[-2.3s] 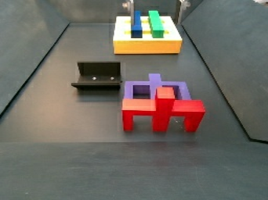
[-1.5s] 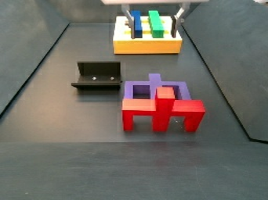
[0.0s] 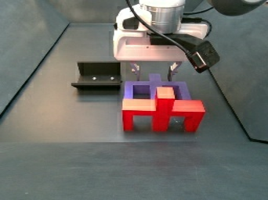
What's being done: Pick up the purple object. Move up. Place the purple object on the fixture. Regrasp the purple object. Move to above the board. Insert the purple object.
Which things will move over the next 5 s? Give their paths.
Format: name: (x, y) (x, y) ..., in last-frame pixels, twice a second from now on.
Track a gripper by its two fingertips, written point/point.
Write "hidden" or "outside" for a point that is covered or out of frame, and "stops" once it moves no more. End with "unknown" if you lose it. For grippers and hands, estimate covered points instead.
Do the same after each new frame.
purple three-pronged block: (156, 91) (157, 91) (158, 89) (158, 89) (157, 88) (154, 75) (142, 57) (124, 45) (110, 43) (96, 42) (95, 50)
gripper: (138, 79)/(167, 79) (145, 82)/(164, 82) (147, 79)/(160, 80) (147, 80)/(160, 80) (147, 80)/(160, 80) (148, 65)/(162, 65) (133, 49)/(148, 49) (115, 32)/(130, 33) (101, 25)/(116, 25) (89, 26)/(105, 27) (85, 37)/(100, 39)

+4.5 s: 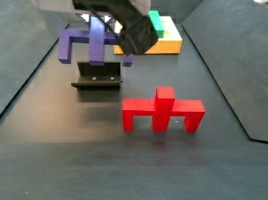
purple three-pronged block: (96, 42) (95, 50) (94, 59) (95, 67) stops
gripper: (89, 26)/(105, 27) (85, 37)/(100, 39) (86, 44)/(99, 45) (89, 49)/(103, 50) (79, 47)/(109, 49) (80, 48)/(110, 50) (79, 48)/(109, 49) (79, 48)/(110, 49) (81, 47)/(112, 48) (80, 53)/(111, 56) (75, 51)/(106, 53)

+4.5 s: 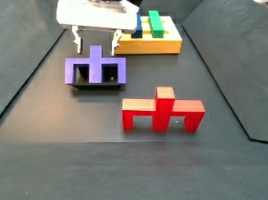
gripper: (80, 53)/(111, 56) (75, 51)/(106, 53) (77, 56)/(108, 58) (76, 54)/(106, 56) (76, 55)/(107, 56) (77, 55)/(107, 56) (86, 55)/(100, 55) (86, 55)/(100, 55) (88, 54)/(101, 55) (82, 33)/(97, 34) outside

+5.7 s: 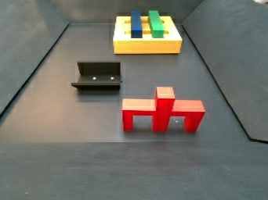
purple three-pronged block: hidden hidden hidden hidden (149, 0) (149, 0) (146, 0) (146, 2) (146, 5) (147, 9) (146, 11)
gripper: outside outside outside outside outside outside outside outside outside outside (141, 1)/(151, 0)

